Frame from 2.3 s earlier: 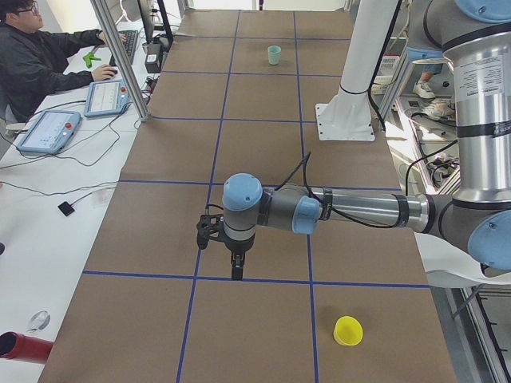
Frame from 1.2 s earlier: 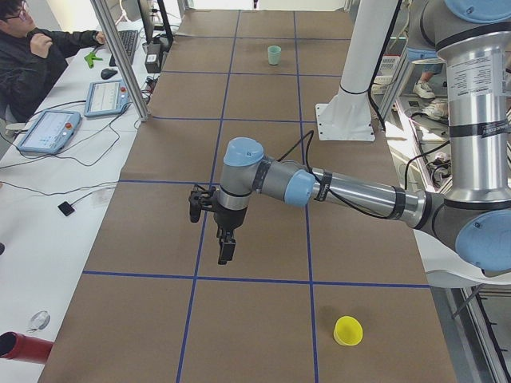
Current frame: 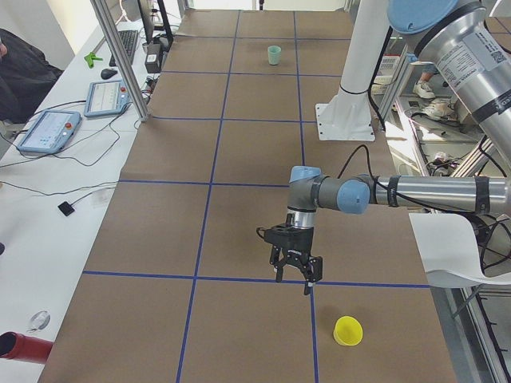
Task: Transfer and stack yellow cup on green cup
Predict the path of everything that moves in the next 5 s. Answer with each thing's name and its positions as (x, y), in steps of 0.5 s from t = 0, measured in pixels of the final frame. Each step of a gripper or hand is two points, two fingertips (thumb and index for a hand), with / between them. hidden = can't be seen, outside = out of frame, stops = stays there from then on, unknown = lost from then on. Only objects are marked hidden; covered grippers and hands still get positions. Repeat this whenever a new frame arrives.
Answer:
yellow cup: (348, 330) (348, 330) (348, 330) (348, 330) (348, 331) (347, 334) (346, 337) (347, 339) (350, 342) (353, 351) (357, 360)
human hand on the left: (6, 52)/(3, 45) outside outside outside (11, 46)/(1, 35) (11, 46)/(1, 35) (12, 46)/(1, 36) (13, 45)/(3, 34) (12, 43)/(5, 31) stops
robot's left gripper: (311, 297)/(284, 286) (335, 298)/(305, 295) (340, 286)/(311, 286) (346, 297)/(317, 298) (350, 308)/(321, 309) (348, 315)/(320, 317) (352, 329)/(324, 332) (356, 336)/(328, 339) (360, 342)/(331, 346) (362, 357)/(339, 360) (368, 374)/(346, 376)

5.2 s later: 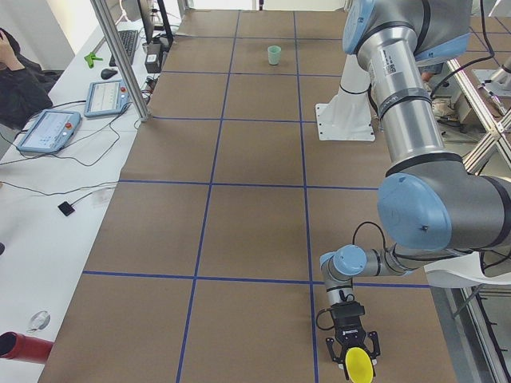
yellow cup: (359, 365) (301, 340) (245, 313) (206, 252) (168, 191) (171, 150) (201, 122) (225, 106) (237, 100) (244, 96) (250, 92)
robot's left gripper: (374, 378)/(350, 381) (344, 369)/(321, 369) (247, 323)/(228, 319) (182, 262)/(169, 255) (152, 201)/(146, 191) (160, 158)/(160, 147) (192, 129)/(197, 118) (223, 109)/(232, 100) (240, 103)/(251, 95) (242, 101)/(254, 94) (243, 100)/(255, 93)
robot's right gripper: (259, 18)/(260, 13) (258, 18)/(259, 13) (257, 18)/(258, 13) (257, 18)/(258, 13) (256, 19)/(257, 14) (250, 21)/(250, 16) (244, 26)/(244, 21) (242, 27)/(242, 23) (239, 41)/(237, 39) (238, 58)/(236, 56) (241, 70)/(239, 70)

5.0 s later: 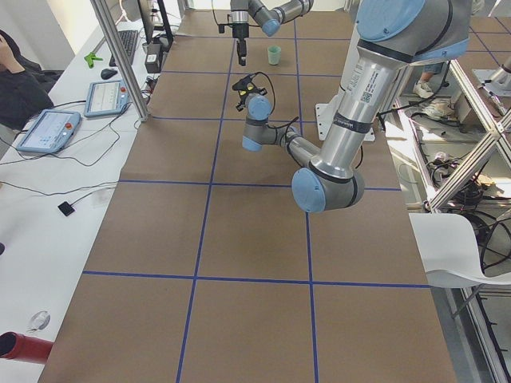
robot's left gripper: (243, 101)/(255, 93) (244, 100)/(256, 92) (245, 100)/(257, 93) (250, 96)/(262, 89) (251, 94)/(263, 87) stops
robot's right gripper: (241, 69)/(239, 68) (244, 77)/(243, 77) (243, 79)/(243, 79) (245, 83)/(246, 83) (250, 88)/(251, 88) (253, 89)/(253, 89) stops

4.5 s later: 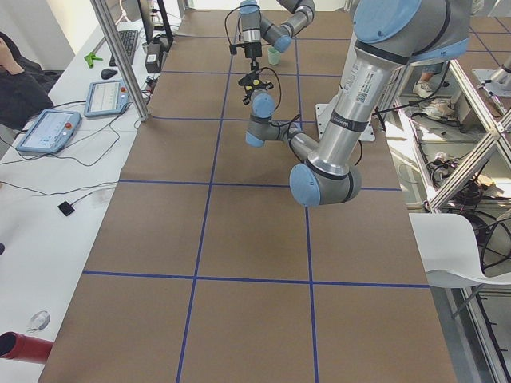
yellow cup: (255, 85) (255, 85) (255, 85) (255, 85) (255, 84) (248, 77) (235, 66) (225, 55) (235, 47) (245, 40) (254, 33)
robot's left gripper: (250, 92)/(262, 85) (251, 92)/(262, 84) (250, 92)/(262, 85) (248, 94)/(264, 83) (248, 93)/(264, 83) (248, 93)/(264, 82) (246, 97)/(262, 85) (233, 107)/(247, 94) (217, 117)/(230, 102) (195, 145)/(209, 132) (190, 185)/(203, 171)
robot's right gripper: (254, 91)/(255, 91) (254, 91)/(255, 91) (254, 90)/(254, 90) (254, 90)/(255, 90) (254, 90)/(254, 90) (249, 87)/(249, 87) (236, 74)/(236, 74) (222, 54)/(222, 54) (231, 46)/(232, 46) (245, 39)/(245, 38) (249, 33)/(249, 32)

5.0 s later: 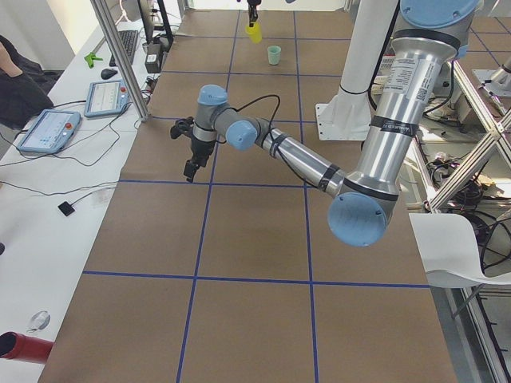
yellow cup: (254, 33) (256, 32) (259, 33) (262, 36) (265, 38) (266, 39) (268, 41) (270, 42) (271, 45) (274, 50) (275, 52)
human hand on the left: (3, 49)/(0, 43) (3, 50)/(0, 44) (3, 50)/(0, 44) (3, 49)/(0, 43) (4, 48)/(0, 42) (7, 47)/(3, 39) (12, 45)/(4, 37) (15, 43)/(5, 35) stops
robot's left gripper: (190, 181)/(203, 167) (200, 229)/(209, 208) (211, 245)/(219, 222) (211, 245)/(219, 223) (211, 244)/(219, 221) (210, 243)/(218, 221) (210, 244)/(219, 221) (210, 243)/(218, 220) (210, 243)/(218, 220) (208, 244)/(217, 222) (195, 264)/(207, 239)
robot's right gripper: (249, 33)/(249, 32) (252, 33)/(252, 32) (256, 38)/(256, 38) (260, 40)/(260, 39) (262, 40)/(262, 40) (263, 41)/(263, 40) (265, 43)/(265, 42) (265, 44)/(265, 43) (267, 45)/(266, 44) (267, 44)/(265, 39) (261, 32)/(259, 25)

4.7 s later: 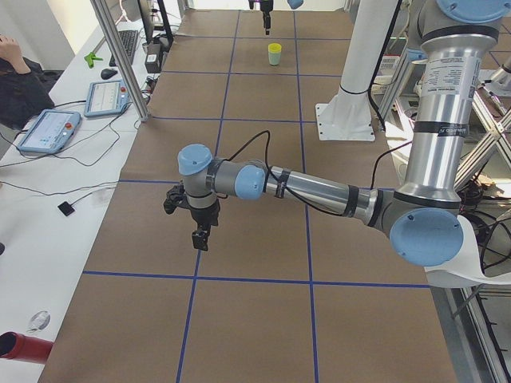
robot's left gripper: (206, 249)/(215, 226) (190, 271)/(203, 246) (190, 287)/(202, 259) (189, 300)/(200, 271) (191, 294)/(201, 265) (193, 290)/(203, 261) (194, 274)/(204, 245) (198, 272)/(208, 244) (200, 273)/(209, 246) (207, 275)/(216, 248) (210, 276)/(219, 248)
robot's right gripper: (266, 41)/(264, 35) (260, 27)/(258, 21) (258, 20)/(257, 13) (260, 19)/(260, 14) (260, 16)/(262, 11) stops

